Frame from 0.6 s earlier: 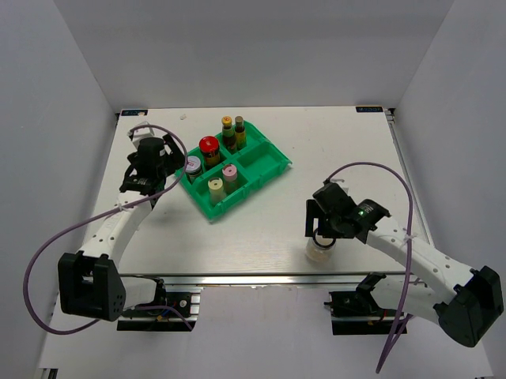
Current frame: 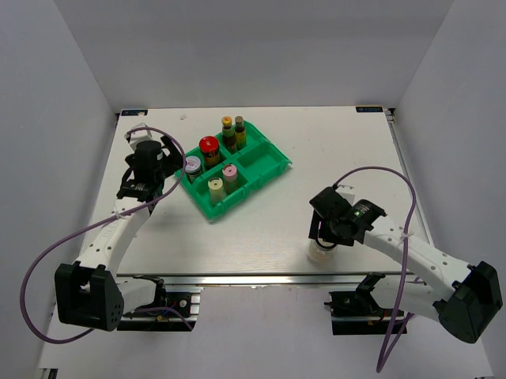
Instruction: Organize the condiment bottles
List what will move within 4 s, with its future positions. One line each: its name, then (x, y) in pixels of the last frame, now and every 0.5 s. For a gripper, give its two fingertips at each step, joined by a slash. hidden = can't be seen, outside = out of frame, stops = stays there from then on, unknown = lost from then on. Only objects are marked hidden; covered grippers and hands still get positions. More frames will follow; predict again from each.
clear glass jar: (321, 248) (299, 211) (279, 174) (264, 157) (260, 157) (257, 157) stops
robot's left gripper: (155, 167)/(178, 155) (157, 167)/(180, 155) (156, 168)/(179, 157) (155, 171)/(178, 159) (151, 172)/(175, 160) (149, 171)/(173, 159) (147, 170)/(171, 158) stops
robot's right gripper: (314, 236)/(337, 240) (299, 218)/(321, 215) (267, 158)/(288, 154) (256, 141)/(275, 148) (257, 145)/(275, 155) (255, 144)/(271, 155) (249, 141)/(269, 153) (256, 138)/(280, 144) (343, 190)/(368, 200)

